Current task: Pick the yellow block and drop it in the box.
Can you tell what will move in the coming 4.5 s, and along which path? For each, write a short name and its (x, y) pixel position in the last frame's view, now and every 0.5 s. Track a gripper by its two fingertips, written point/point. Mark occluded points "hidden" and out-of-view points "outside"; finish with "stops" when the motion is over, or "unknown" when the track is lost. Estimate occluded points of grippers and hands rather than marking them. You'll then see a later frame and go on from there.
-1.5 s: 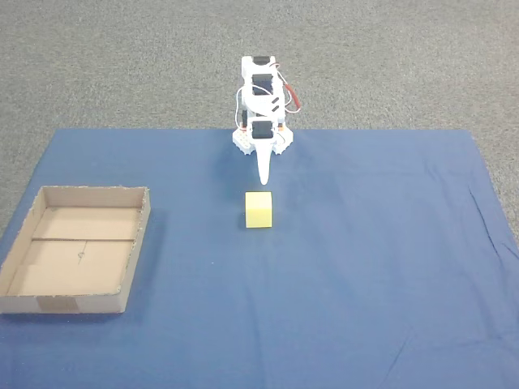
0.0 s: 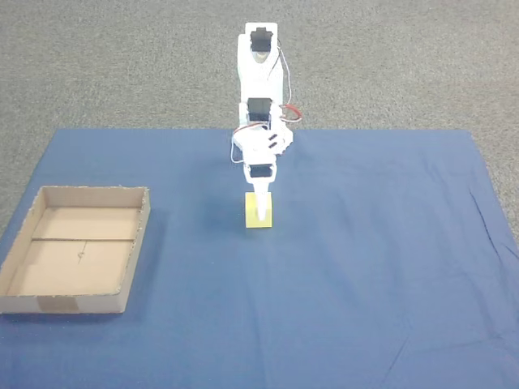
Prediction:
yellow block: (259, 210) (259, 206) (202, 171) (111, 187) (78, 247) stops
white robot gripper: (261, 220)/(261, 199) (258, 220)/(259, 202) (192, 180)/(204, 169) (95, 182)/(121, 174) (99, 217)/(118, 209) (205, 177)/(212, 172) (261, 183)/(261, 176) stops

